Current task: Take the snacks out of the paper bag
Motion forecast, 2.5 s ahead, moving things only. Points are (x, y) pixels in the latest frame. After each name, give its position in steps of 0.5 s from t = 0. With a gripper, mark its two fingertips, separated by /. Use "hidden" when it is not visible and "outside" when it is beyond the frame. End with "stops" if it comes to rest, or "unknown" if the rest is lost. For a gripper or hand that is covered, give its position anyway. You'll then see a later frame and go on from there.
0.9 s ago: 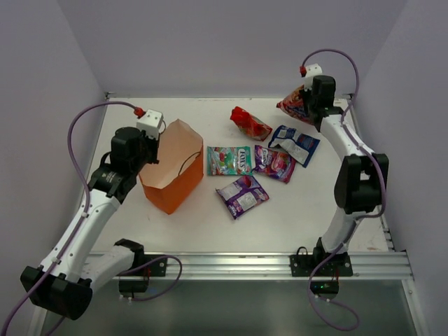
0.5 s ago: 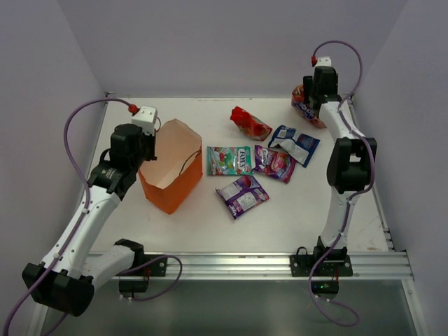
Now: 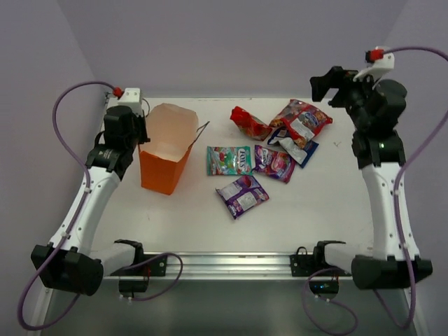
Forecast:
orange paper bag: (167, 147) (157, 119) stops
robot's left gripper: (143, 127)/(143, 127) (132, 104)/(132, 104) (111, 97)/(137, 91) (86, 104)/(121, 103) (53, 128)/(94, 124) (59, 130)/(99, 125)
robot's right gripper: (311, 79)/(340, 80) (292, 119)/(312, 117) (298, 119)/(320, 115) (346, 131)/(383, 127) (364, 152)/(406, 147) (361, 151)/(404, 146)

